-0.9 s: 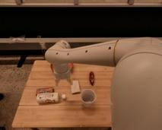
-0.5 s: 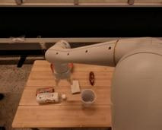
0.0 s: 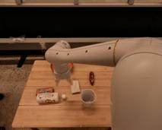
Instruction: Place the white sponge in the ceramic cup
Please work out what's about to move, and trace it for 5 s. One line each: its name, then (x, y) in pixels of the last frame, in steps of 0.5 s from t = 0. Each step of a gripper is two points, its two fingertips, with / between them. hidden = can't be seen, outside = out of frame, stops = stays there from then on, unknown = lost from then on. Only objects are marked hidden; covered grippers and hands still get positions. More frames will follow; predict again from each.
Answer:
white sponge: (75, 87) (75, 87) (75, 87) (75, 87) (75, 87) (75, 87) (75, 87) (75, 87) (75, 87) (75, 87) (73, 82)
robot's right gripper: (57, 85)/(72, 84) (57, 85)/(73, 84) (57, 85)/(73, 84) (57, 85)/(73, 83) (64, 82)/(77, 80) (65, 85)/(78, 82) (67, 85)/(79, 82) (68, 85)/(80, 82) (70, 86)/(78, 84) (74, 85)/(75, 85) (72, 80)/(73, 80)

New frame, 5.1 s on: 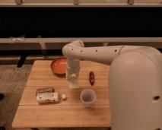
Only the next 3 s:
white sponge: (73, 81) (78, 83) (83, 85) (86, 89) (88, 93) (89, 99) (89, 100)
robot's right gripper: (72, 79)/(73, 79) (72, 75)/(73, 75) (81, 79)/(83, 79) (78, 84)/(91, 82) (78, 87)/(96, 86) (80, 86)/(98, 86) (76, 83)/(94, 81)

